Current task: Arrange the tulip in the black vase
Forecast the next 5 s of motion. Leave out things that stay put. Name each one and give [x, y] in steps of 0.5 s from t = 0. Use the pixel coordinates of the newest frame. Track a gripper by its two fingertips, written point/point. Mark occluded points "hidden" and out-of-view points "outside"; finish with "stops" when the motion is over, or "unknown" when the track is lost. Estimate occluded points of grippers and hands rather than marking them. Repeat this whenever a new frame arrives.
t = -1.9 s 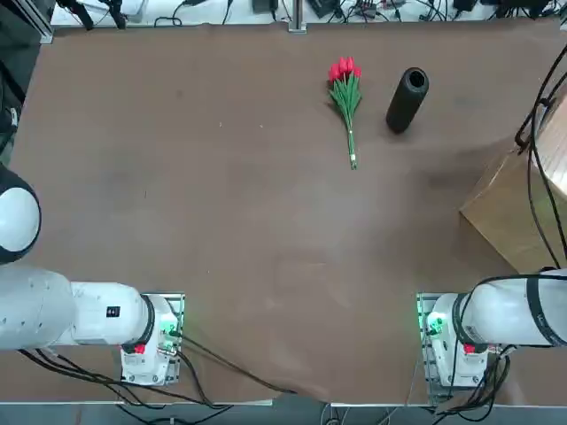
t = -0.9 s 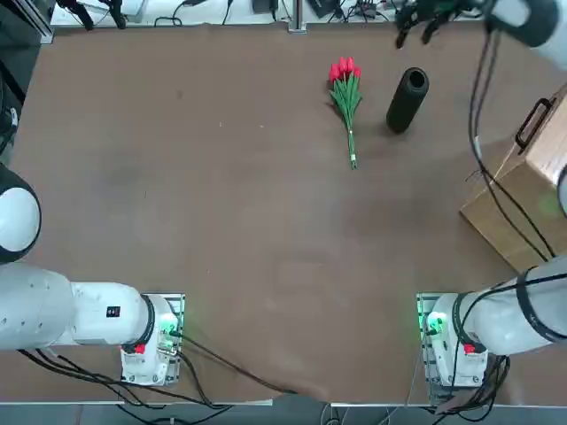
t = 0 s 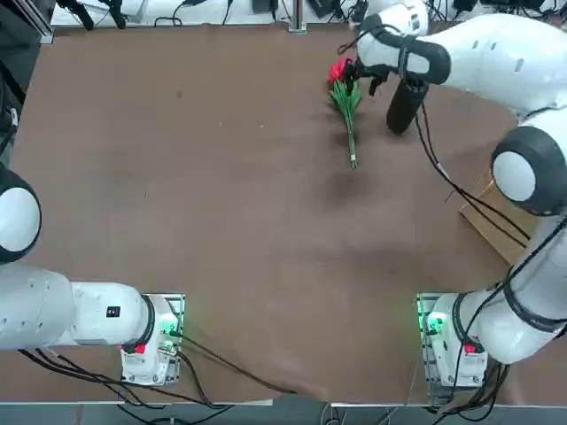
red tulip bouquet: [346, 100] [346, 100] [346, 100] [346, 100] [346, 100] [346, 100] [346, 100] [349, 100] [352, 98] [352, 82] [368, 43]
right gripper: [349, 94]/[371, 95] [347, 104]/[368, 106] [345, 115]/[366, 117] [344, 122]/[364, 124] [344, 124]/[363, 127] [343, 127]/[363, 130] [343, 128]/[361, 131] [346, 129]/[358, 131] [348, 128]/[355, 129] [348, 112]/[355, 112] [367, 77]/[375, 78]

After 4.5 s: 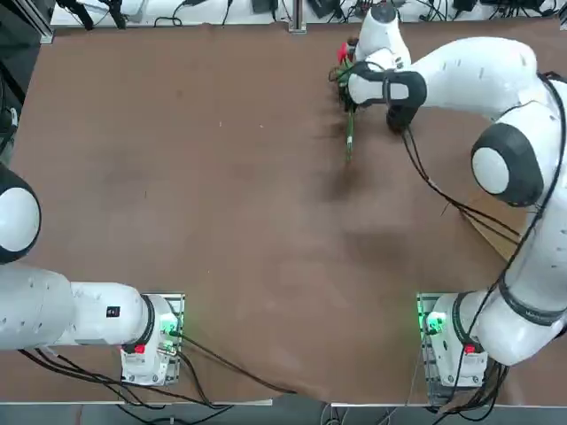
red tulip bouquet: [352, 82] [368, 43] [405, 23] [431, 11] hidden hidden hidden [451, 14] [448, 15] [447, 17] [444, 22]
right gripper: [348, 112]/[355, 112] [367, 77]/[375, 78] [402, 53]/[410, 54] [423, 32]/[431, 34] [431, 33]/[439, 36] [436, 34]/[442, 38] [435, 36]/[441, 40] [435, 37]/[439, 42] [433, 40]/[437, 45] [431, 42]/[435, 47] [429, 48]/[432, 53]

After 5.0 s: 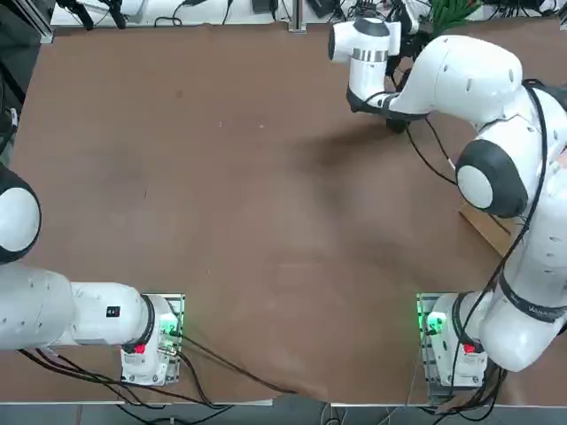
red tulip bouquet: [444, 22] [437, 32] [435, 37] [434, 42] [432, 52] [431, 62] [429, 67] stops
right gripper: [429, 48]/[432, 53] [423, 58]/[427, 63] [422, 63]/[425, 68] [421, 66]/[425, 74] [415, 57]/[421, 73] [408, 47]/[416, 73] [391, 55]/[399, 71] [400, 39]/[412, 53] [416, 19]/[434, 35] outside outside

